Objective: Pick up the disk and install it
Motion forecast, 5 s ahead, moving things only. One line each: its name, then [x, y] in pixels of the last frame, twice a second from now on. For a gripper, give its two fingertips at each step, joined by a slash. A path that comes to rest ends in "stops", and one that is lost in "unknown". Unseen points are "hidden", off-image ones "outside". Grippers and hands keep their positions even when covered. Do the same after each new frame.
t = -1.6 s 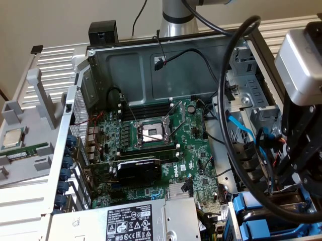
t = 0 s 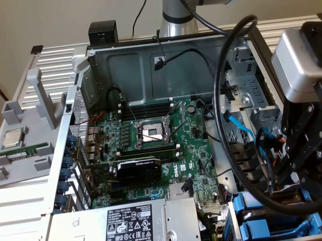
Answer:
black robot gripper: [273, 175]/[279, 184] [273, 176]/[279, 185] [273, 177]/[278, 186] [274, 179]/[278, 186] [274, 180]/[278, 187] [274, 181]/[278, 188] [274, 182]/[278, 189] [274, 183]/[277, 190] [274, 184]/[277, 190] stops

